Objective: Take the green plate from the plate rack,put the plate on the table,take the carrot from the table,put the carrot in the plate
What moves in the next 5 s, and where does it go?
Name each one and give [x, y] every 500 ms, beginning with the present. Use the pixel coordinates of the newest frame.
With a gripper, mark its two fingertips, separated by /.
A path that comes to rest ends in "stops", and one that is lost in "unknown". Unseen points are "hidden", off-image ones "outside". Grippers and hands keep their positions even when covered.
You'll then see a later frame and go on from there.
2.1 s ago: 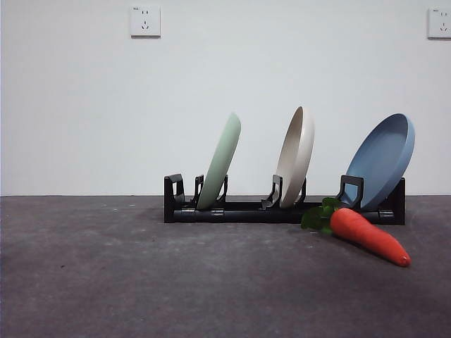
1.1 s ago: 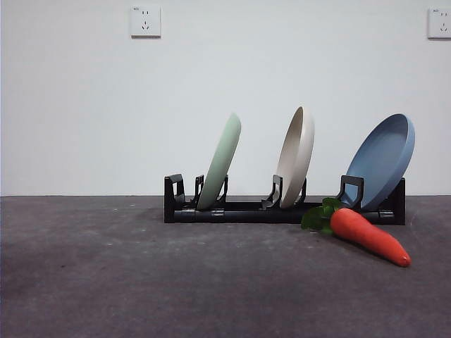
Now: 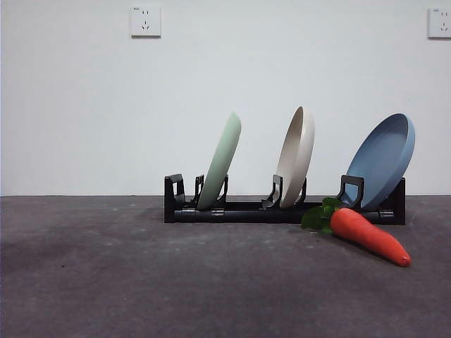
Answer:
green plate: [219, 161] [219, 161] [219, 161] [219, 161] [219, 161] [219, 161] [220, 160] [220, 156] [218, 92] [204, 37] [199, 87]
left gripper: outside outside [194, 72]/[235, 50] [207, 115]/[247, 101] [216, 133]/[246, 125] [227, 141]/[242, 138] [234, 140]/[239, 141] [234, 135]/[238, 135] [230, 66]/[234, 66] outside [219, 74]/[225, 77]

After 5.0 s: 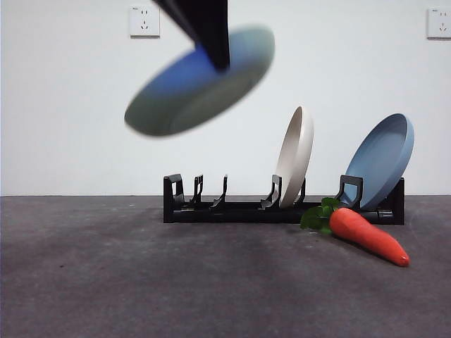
green plate: [199, 81] [203, 205] [218, 242] stops
orange carrot with green leaves: [357, 231] [357, 231] [357, 231] [357, 231] [357, 231] [358, 231] [344, 212] [254, 164] [217, 211] [217, 224] [214, 227]
left gripper: [220, 68]/[225, 70] [215, 212]/[220, 220] [230, 240]/[235, 255] [245, 189]/[254, 195] outside outside outside outside outside outside outside
right gripper: outside outside outside outside [356, 141]/[414, 164] [328, 229]/[376, 226] [324, 217]/[351, 208] [238, 166]/[267, 162] [204, 216]/[233, 210] [206, 213]/[243, 211] [211, 134]/[280, 154]

